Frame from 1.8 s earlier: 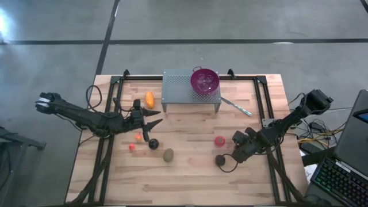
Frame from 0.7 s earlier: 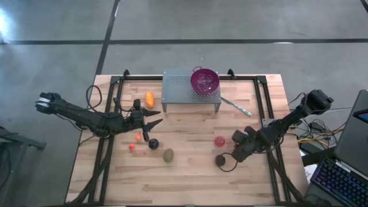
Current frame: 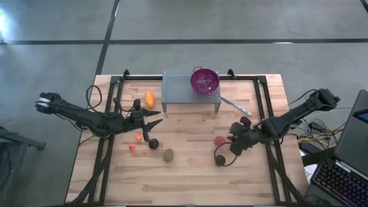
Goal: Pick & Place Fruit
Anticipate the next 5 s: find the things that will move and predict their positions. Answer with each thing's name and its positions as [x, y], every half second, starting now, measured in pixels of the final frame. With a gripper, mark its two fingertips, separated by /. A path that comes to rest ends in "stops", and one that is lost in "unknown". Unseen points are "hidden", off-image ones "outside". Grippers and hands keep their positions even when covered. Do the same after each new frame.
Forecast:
small red-orange fruit: [231, 136] [229, 133] [229, 132] [229, 131] [227, 125] [220, 108] [211, 91] [206, 81] [206, 79] stops
robot's right gripper: [227, 137]/[229, 133] [226, 135]/[228, 131] [226, 133]/[228, 129] [226, 132]/[227, 128] [225, 128]/[227, 124] [215, 107]/[217, 103] [206, 91]/[208, 88] [203, 82]/[206, 79] stops

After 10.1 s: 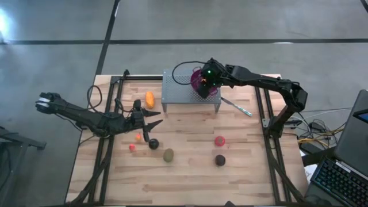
robot's right gripper: [201, 84]/[205, 80] [200, 82]/[204, 77] [206, 81]/[209, 78] [208, 92]/[209, 91] [208, 106]/[208, 106] [208, 107]/[208, 107] [208, 117]/[208, 117] [220, 126]/[220, 126] [227, 134]/[227, 134] [226, 137]/[227, 134] [223, 140]/[226, 133]

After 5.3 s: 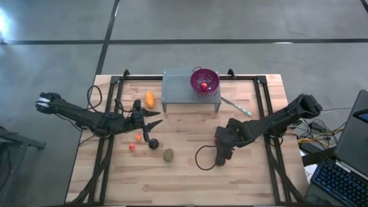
robot's right gripper: [221, 144]/[224, 134] [218, 146]/[222, 135] [217, 147]/[221, 135] [217, 145]/[221, 134] [218, 145]/[222, 135] [218, 144]/[222, 136] [218, 144]/[222, 136] [218, 144]/[222, 136] [216, 144]/[219, 136] [209, 142]/[211, 132] [203, 129]/[205, 119]

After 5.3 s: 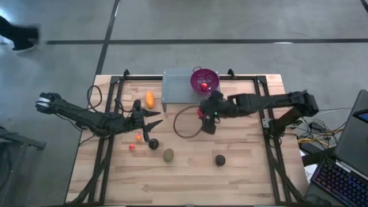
red apple: [202, 113] [201, 90] [204, 76] [203, 76] [204, 78] [206, 81] [206, 82] [206, 83] [206, 85] stops
robot's right gripper: [200, 117]/[203, 107] [198, 95]/[203, 86] [199, 81]/[204, 73] [197, 83]/[201, 75] [200, 84]/[205, 77] [203, 87]/[208, 81] stops

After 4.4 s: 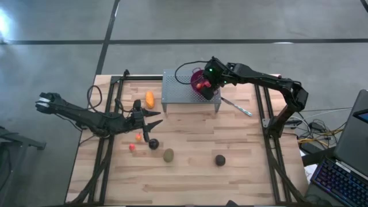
robot's right gripper: [203, 89]/[209, 81] [203, 89]/[208, 82] [203, 89]/[208, 81] [201, 83]/[206, 76] [199, 89]/[203, 82] [200, 106]/[202, 98] [205, 126]/[206, 118] [212, 145]/[212, 136] [220, 154]/[221, 143] [223, 162]/[224, 149] [221, 168]/[221, 156]

